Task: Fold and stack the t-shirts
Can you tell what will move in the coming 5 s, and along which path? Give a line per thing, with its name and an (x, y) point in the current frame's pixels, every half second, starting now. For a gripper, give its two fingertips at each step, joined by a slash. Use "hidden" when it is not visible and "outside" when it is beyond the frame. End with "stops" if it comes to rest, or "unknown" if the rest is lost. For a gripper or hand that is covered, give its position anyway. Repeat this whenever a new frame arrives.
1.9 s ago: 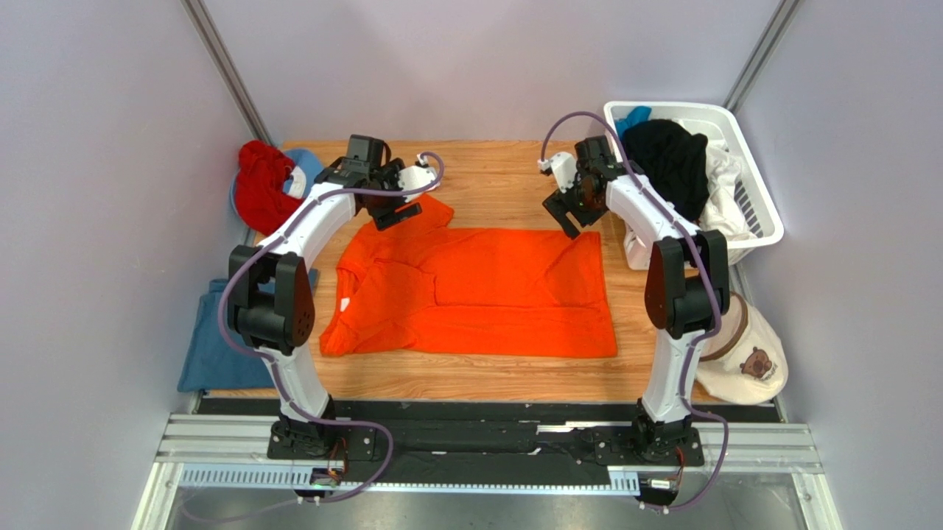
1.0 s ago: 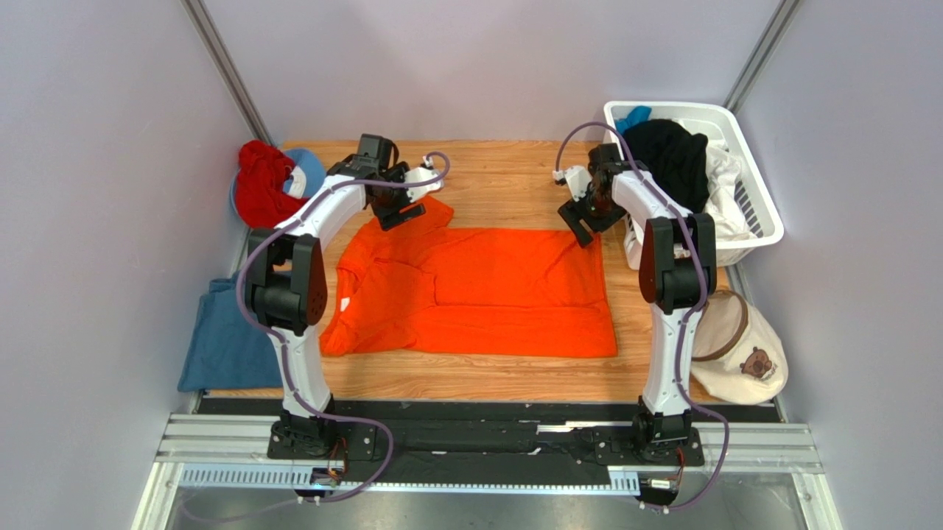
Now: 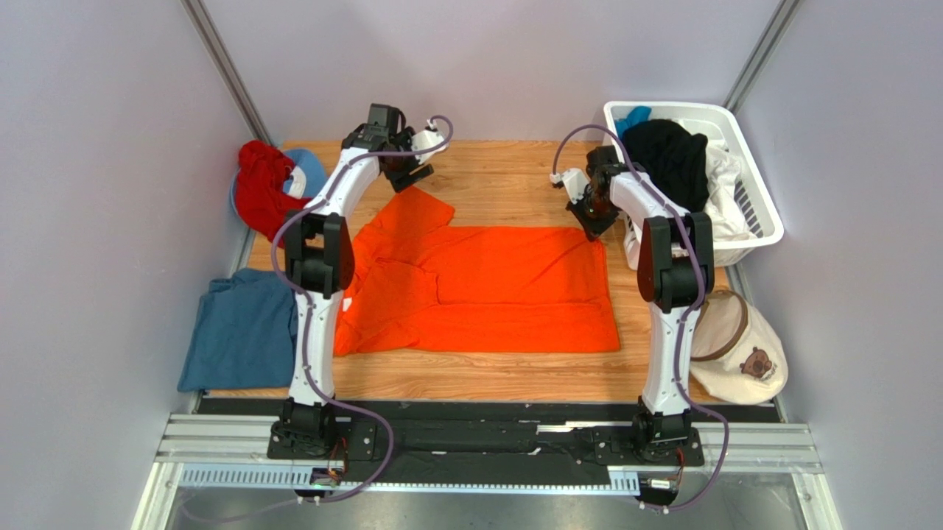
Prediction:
orange t-shirt: (469, 284) (470, 285) (470, 286) (469, 286) (469, 286) (467, 287) (467, 289) (467, 290) (466, 302) stops
left gripper: (398, 191)/(432, 169) (403, 201)/(433, 178) (403, 203)/(427, 185) (399, 199)/(407, 197) (399, 204)/(407, 203) (388, 206)/(395, 205) (380, 211)/(387, 210) (375, 220)/(382, 218) (365, 245)/(372, 244) (360, 260)/(367, 259) (357, 277)/(381, 268)
right gripper: (592, 239)/(598, 236) (594, 243)/(599, 240) (593, 248)/(599, 245) (592, 253)/(598, 250) (592, 253)/(598, 250) (592, 255)/(598, 252) (594, 255)/(600, 252) (593, 259)/(599, 256) (604, 274)/(610, 271) (606, 275)/(612, 272) (603, 290)/(613, 283)

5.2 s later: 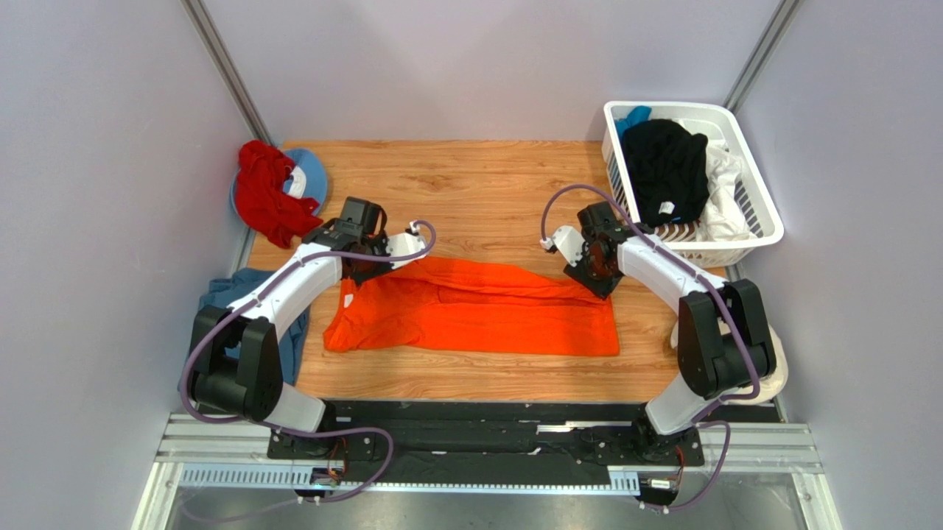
left gripper: (357, 284)/(389, 271) (357, 294)/(391, 279) (357, 299)/(393, 284) (357, 305)/(393, 290) (357, 309)/(391, 295) (358, 311)/(392, 297) (365, 301)/(402, 286) (379, 277)/(420, 261) (385, 274)/(421, 258) (389, 275)/(414, 264) (392, 274)/(405, 271)

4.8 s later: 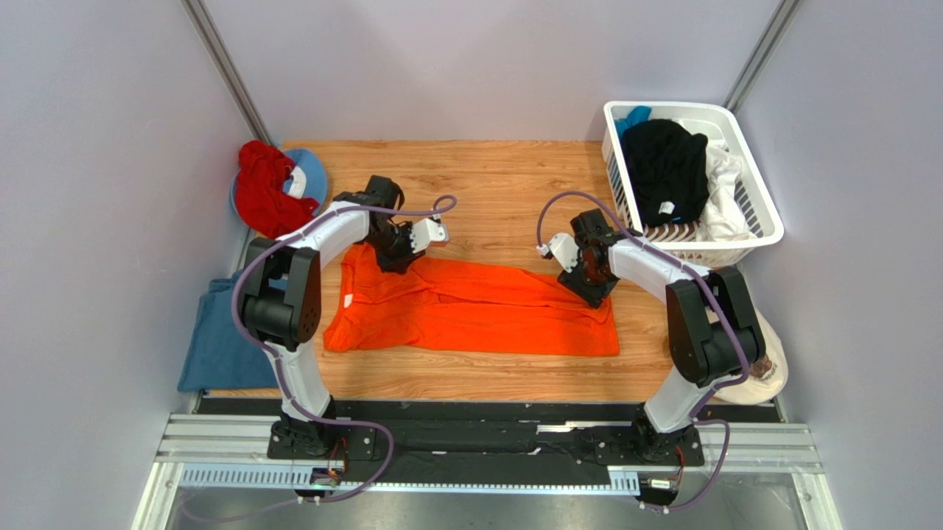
left gripper: (392, 272)/(405, 269) (392, 278)/(404, 275) (391, 280)/(404, 277) (385, 287)/(398, 284) (379, 308)/(392, 303) (379, 316)/(392, 310) (379, 328)/(405, 316) (368, 342)/(414, 328) (364, 309)/(408, 291) (371, 302)/(411, 286) (371, 303)/(413, 287)

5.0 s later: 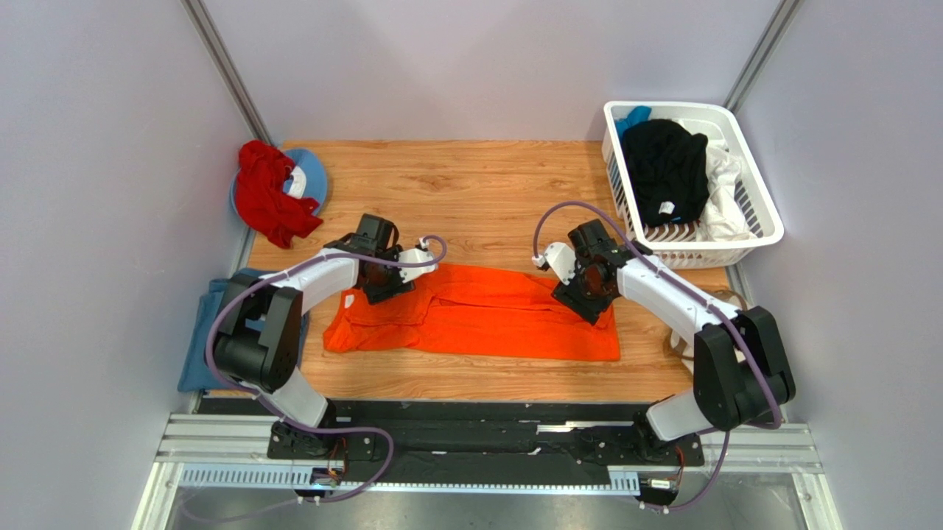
right gripper: (592, 322)/(611, 300) (595, 320)/(606, 308) (596, 307)/(604, 300) (600, 292)/(607, 286) (597, 274)/(604, 270) (591, 261)/(598, 257) (588, 257)/(595, 253) (595, 275)/(602, 271) (596, 293)/(603, 288) (595, 311)/(603, 305) (595, 323)/(610, 305)

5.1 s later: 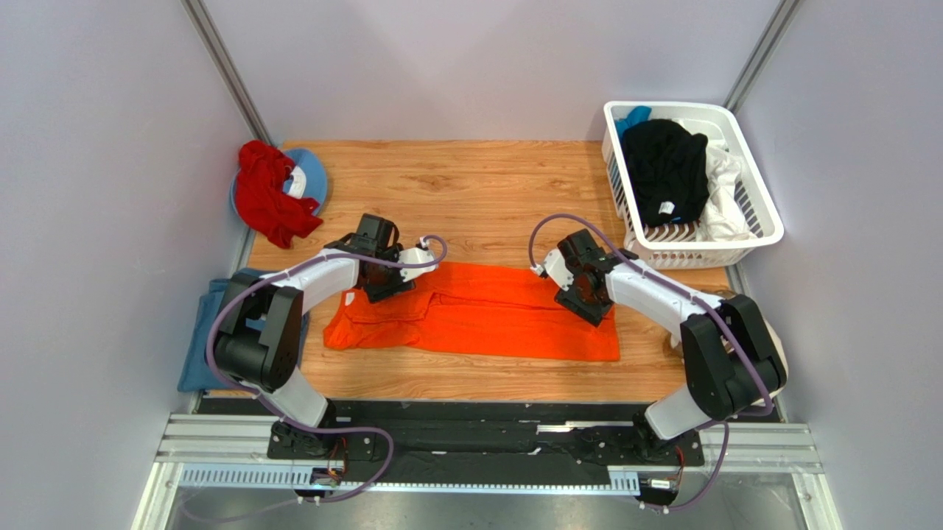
orange t-shirt: (470, 309) (470, 309) (470, 309) (470, 308) (471, 302) (474, 283) (469, 270) (474, 264) (474, 256) stops
left gripper: (371, 302)/(413, 287) (368, 306)/(411, 290) (364, 306)/(408, 290) (366, 309)/(410, 293) (374, 294)/(416, 277) (391, 246)/(429, 232) (405, 218)/(443, 207) (431, 204)/(467, 198) (445, 192)/(480, 190) (446, 193)/(481, 190) (427, 187)/(463, 182)
right gripper: (595, 325)/(611, 305) (587, 308)/(607, 286) (579, 309)/(597, 287) (577, 309)/(595, 287) (575, 318)/(593, 294) (567, 328)/(583, 302) (547, 351)/(560, 324) (518, 362)/(524, 334) (493, 359)/(496, 331) (486, 363)/(487, 335) (495, 370)/(497, 340)

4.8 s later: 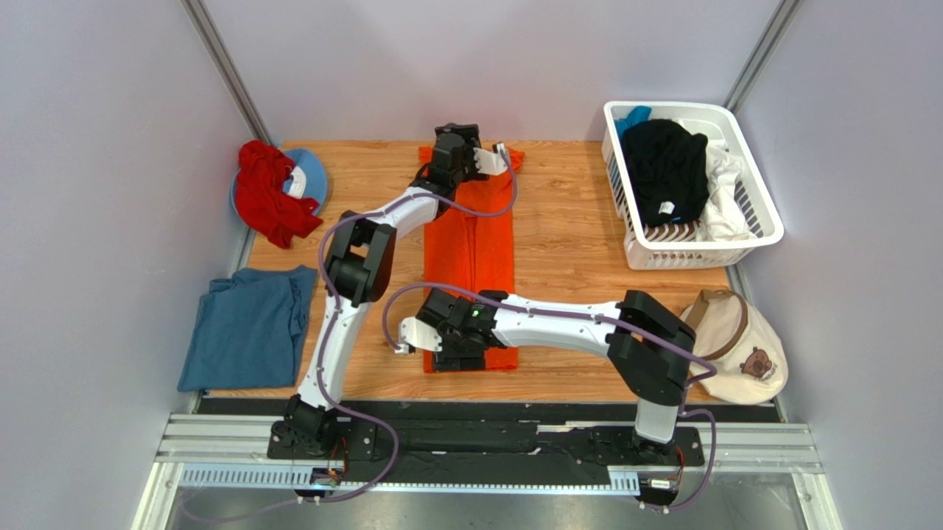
left gripper: (441, 180)/(477, 177) (410, 196)/(445, 188) (382, 293)/(422, 281) (390, 345)/(431, 324) (399, 363)/(439, 338) (415, 352)/(451, 317) (412, 358)/(447, 324) (405, 374)/(444, 349) (416, 377)/(455, 357) (425, 361)/(441, 354) (425, 357)/(434, 354)
right gripper: (483, 370)/(485, 340) (510, 370)/(512, 340) (521, 380)/(524, 349) (519, 384)/(522, 352) stops

